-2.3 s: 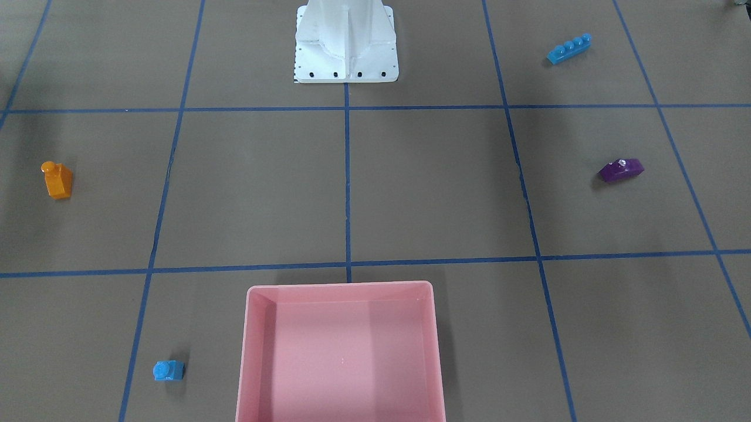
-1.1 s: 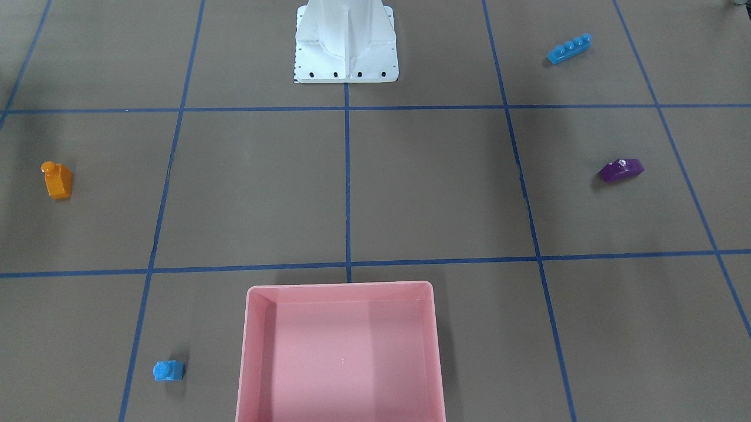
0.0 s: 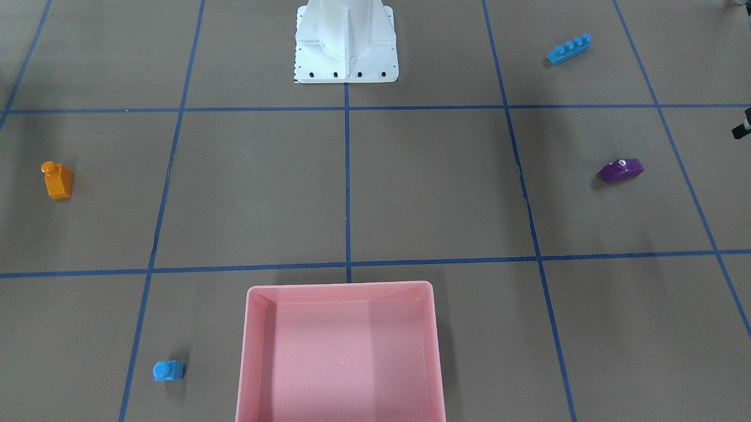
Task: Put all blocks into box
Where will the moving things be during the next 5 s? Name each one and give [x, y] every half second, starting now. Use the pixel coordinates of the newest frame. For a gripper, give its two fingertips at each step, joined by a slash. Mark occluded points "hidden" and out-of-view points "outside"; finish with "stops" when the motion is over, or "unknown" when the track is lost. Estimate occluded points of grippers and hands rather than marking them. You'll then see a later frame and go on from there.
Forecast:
orange block: [56, 181] [56, 181] [56, 181] [56, 181] [56, 181] [57, 182] [66, 193] [75, 204] [116, 239] [206, 308] [271, 344]
robot's left gripper: outside/[736, 136] [739, 161]/[702, 147] [724, 166]/[687, 154] [720, 167]/[683, 156] [719, 167]/[683, 156] [720, 167]/[683, 156] [718, 168]/[682, 158] [701, 184]/[663, 175] [671, 198]/[632, 183] [655, 191]/[625, 164] [660, 182]/[631, 153]
robot's right gripper: outside outside outside [16, 162]/outside [70, 179]/[28, 189] [82, 180]/[42, 189] [70, 179]/[54, 182] [78, 191]/[60, 195] [135, 262]/[115, 263] [214, 330]/[193, 327] [287, 355]/[268, 349]

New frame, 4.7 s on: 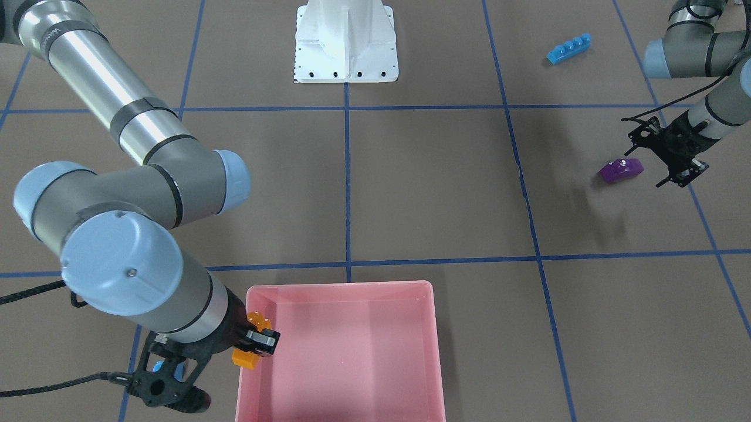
orange block: [250, 342] [291, 345] [329, 348] stops
purple block: [621, 170] [621, 170] [621, 170] [621, 170] [622, 172] [567, 205] [507, 240] [447, 279] [381, 333] [354, 355] [354, 355]
robot's left gripper: [658, 185]/[629, 156] [660, 181]/[631, 153] [648, 180]/[621, 152] [637, 183]/[613, 156] [624, 179]/[615, 169] [584, 191]/[573, 181] [508, 232]/[493, 225] [427, 309]/[407, 305] [394, 343]/[357, 338] [390, 337]/[333, 332] [402, 274]/[346, 270]
robot's right gripper: [259, 348]/[240, 342] [301, 359]/[283, 353] [324, 355]/[279, 341] [279, 364]/[229, 350] [156, 358]/[109, 348] [66, 314]/[23, 308] [3, 247]/outside outside outside outside outside

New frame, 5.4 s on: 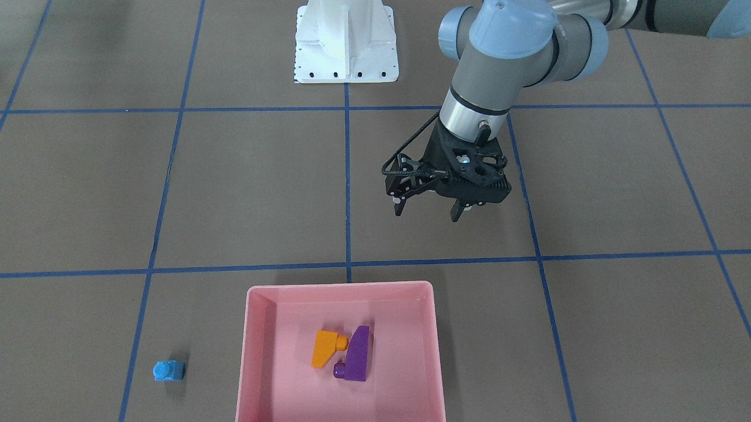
green block: hidden hidden hidden hidden hidden [20, 200] [153, 251] [248, 296] [297, 327] [301, 325] [305, 323]
robot's left gripper: [451, 220]/[400, 215] [509, 173]/[461, 169] [569, 140]/[524, 134] [583, 115]/[546, 100] [585, 85]/[554, 68] [569, 58]/[543, 38] [568, 50]/[545, 30] [574, 48]/[552, 28] [571, 46]/[549, 27] [573, 49]/[551, 30] [578, 56]/[557, 37]
robot's right gripper: outside outside outside outside outside [45, 201]/[26, 200] [179, 243]/[160, 240] [274, 304]/[256, 298] [313, 323]/[295, 317] [322, 317]/[304, 311] [332, 315]/[300, 305]

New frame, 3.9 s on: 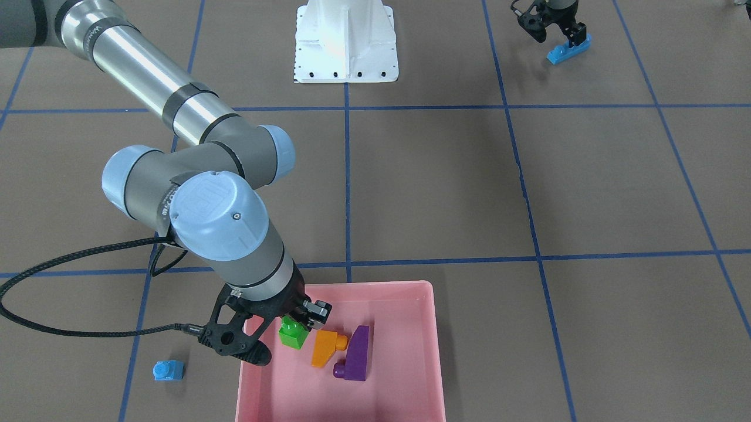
long blue block: [568, 49] [568, 49] [568, 49] [567, 49] [565, 50] [563, 50] [530, 75] [476, 119] [436, 191] [410, 277] [391, 345]
robot's left gripper: [572, 46]/[550, 26] [572, 48]/[551, 29] [577, 55]/[556, 36] [578, 62]/[560, 46] [572, 63]/[560, 53] [568, 62]/[558, 56] [535, 72]/[524, 64] [478, 129]/[464, 122] [427, 225]/[409, 219] [399, 326]/[379, 322] [407, 360]/[384, 357]
robot's right gripper: [309, 324]/[291, 318] [322, 318]/[304, 312] [329, 315]/[303, 307] [317, 313]/[269, 297] [225, 300]/[180, 285] [204, 300]/[160, 284] [126, 286]/[83, 272] [71, 285]/[26, 276] [109, 355]/[57, 343] [142, 384]/[89, 376] [171, 380]/[118, 374]

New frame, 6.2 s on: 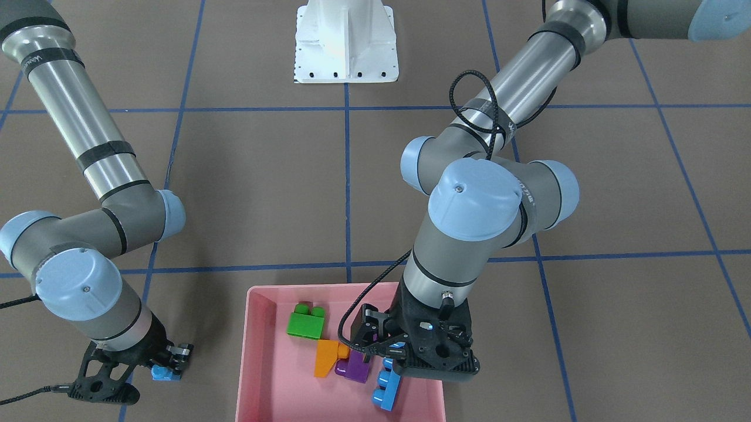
small blue block: [168, 370] [201, 382] [235, 389] [269, 368] [304, 347] [301, 349] [295, 352] stops
robot's left gripper: [429, 366]/[370, 359] [482, 375]/[423, 362] [631, 357]/[576, 339] [714, 301]/[659, 287] outside/[743, 222] outside outside outside outside outside outside
robot's right gripper: [178, 369]/[159, 368] [168, 399]/[148, 396] [253, 385]/[232, 380] [310, 358]/[291, 353] [320, 342]/[300, 337] [234, 316]/[182, 304] [31, 261]/outside outside outside outside outside

